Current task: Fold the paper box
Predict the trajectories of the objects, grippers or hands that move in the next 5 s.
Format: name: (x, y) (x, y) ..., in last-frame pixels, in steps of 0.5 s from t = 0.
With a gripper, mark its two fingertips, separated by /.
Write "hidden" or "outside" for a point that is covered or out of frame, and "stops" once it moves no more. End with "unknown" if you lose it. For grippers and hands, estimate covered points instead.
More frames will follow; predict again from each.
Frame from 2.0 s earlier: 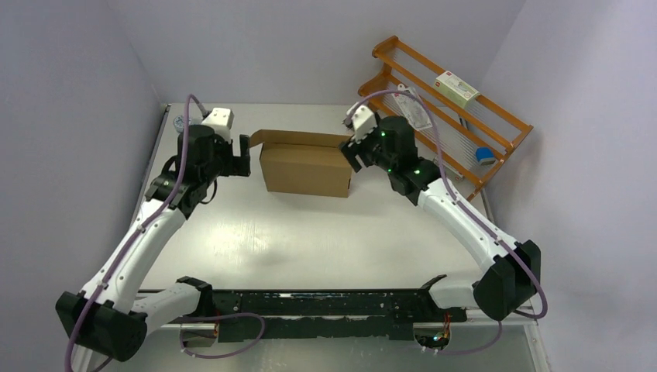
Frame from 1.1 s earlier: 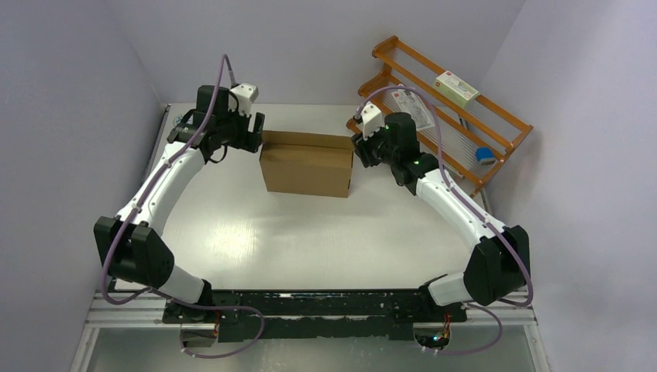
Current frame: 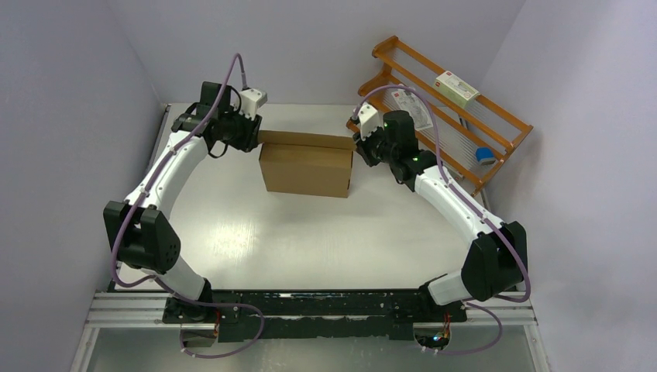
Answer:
robot's left gripper: (249, 139)/(257, 144) (256, 141)/(259, 143) (259, 143)/(259, 143) (257, 149)/(257, 149) (256, 149)/(257, 149) (261, 150)/(262, 150) (262, 151)/(263, 151) (258, 151)/(259, 151) stops
robot's right gripper: (358, 149)/(360, 147) (357, 149)/(359, 147) (357, 150)/(358, 150) (352, 147)/(352, 147) (346, 144)/(347, 144) (347, 145)/(347, 144) (348, 146)/(348, 146) (347, 147)/(347, 147) stops

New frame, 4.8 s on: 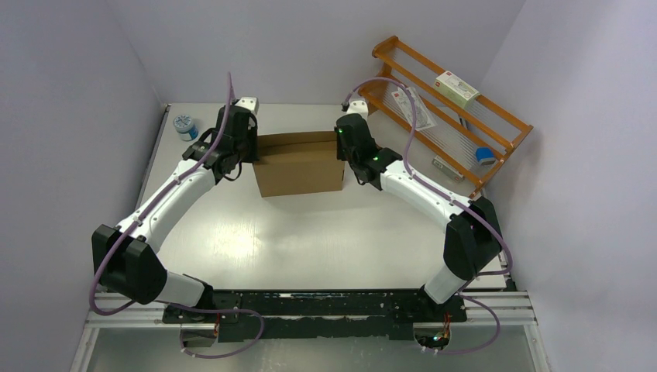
brown cardboard box: (299, 163) (299, 163) (299, 164) (299, 165) (303, 168) (306, 171) (308, 173) stops
robot's left gripper: (254, 150)/(254, 150) (255, 150)/(255, 150) (255, 150)/(256, 150) (254, 153)/(254, 153) (258, 155)/(258, 155) (262, 155)/(262, 155) (263, 156)/(263, 156) (259, 160)/(270, 161) (252, 156)/(266, 155) (262, 149)/(274, 147) (263, 142)/(270, 140)
robot's right gripper: (342, 145)/(343, 145) (342, 144)/(342, 144) (342, 145)/(342, 145) (339, 147)/(342, 147) (337, 149)/(349, 148) (341, 134)/(355, 136) (344, 146)/(354, 148) stops

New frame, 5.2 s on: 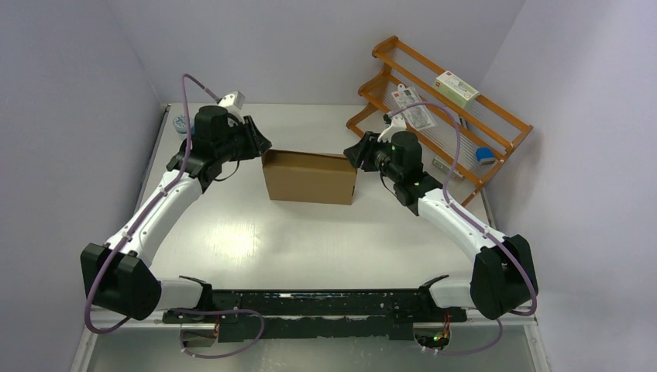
brown cardboard box: (309, 177) (310, 181) (311, 186) (312, 191) (313, 194) (310, 199) (306, 201) (303, 198) (296, 193) stops
robot's left gripper: (263, 144)/(270, 143) (262, 150)/(265, 150) (256, 172)/(261, 171) (248, 166)/(265, 164) (259, 183)/(274, 181) (260, 202)/(275, 199) (256, 190)/(274, 191) (266, 185)/(283, 187) (243, 164)/(268, 162) (238, 201)/(259, 194) (256, 206)/(263, 201)
robot's right gripper: (346, 151)/(357, 151) (346, 153)/(356, 153) (349, 154)/(361, 155) (349, 156)/(362, 156) (349, 159)/(361, 160) (347, 162)/(358, 162) (342, 163)/(352, 163) (338, 158)/(346, 159) (334, 156)/(343, 158) stops

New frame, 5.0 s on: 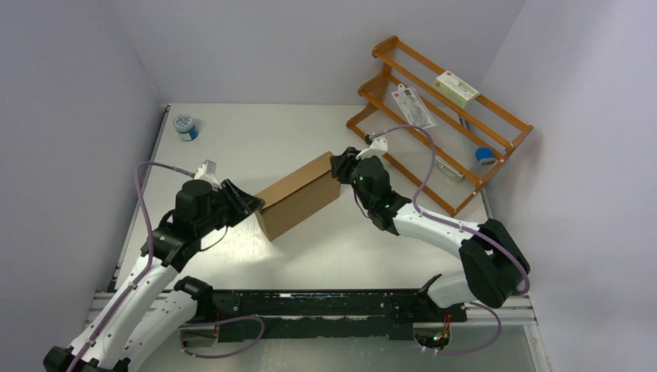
brown cardboard box: (298, 196) (300, 188) (301, 184) (304, 185) stops
robot's left gripper: (256, 206)/(263, 201) (255, 185)/(262, 183) (242, 167)/(255, 164) (244, 172)/(257, 168) (250, 181)/(261, 177) (254, 175)/(264, 170) (258, 177)/(266, 173) (261, 177)/(265, 175) (259, 180)/(262, 179) stops
robot's right gripper: (332, 158)/(341, 160) (338, 162)/(349, 163) (342, 165)/(355, 166) (345, 168)/(357, 168) (349, 170)/(360, 172) (356, 170)/(366, 173) (354, 176)/(361, 179) (353, 178)/(360, 180) (353, 178)/(358, 180) stops

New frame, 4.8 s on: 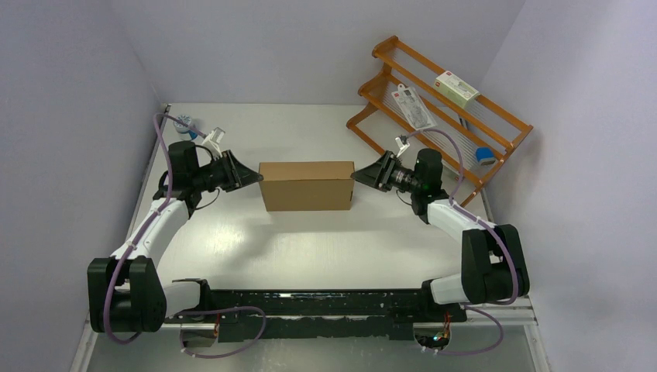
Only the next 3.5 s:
brown cardboard box: (307, 185) (306, 184) (303, 187) (305, 204) (307, 222) stops
robot's left gripper: (257, 180)/(260, 179) (257, 180)/(260, 179) (253, 179)/(256, 178) (250, 194)/(253, 193) (246, 217)/(253, 212) (216, 167)/(239, 164) (176, 180)/(210, 181) (181, 191)/(214, 190)
robot's right gripper: (353, 174)/(357, 177) (353, 175)/(355, 176) (354, 176)/(359, 178) (360, 188)/(366, 189) (366, 200)/(376, 200) (384, 178)/(408, 181) (419, 177)/(449, 182) (420, 183)/(450, 189)

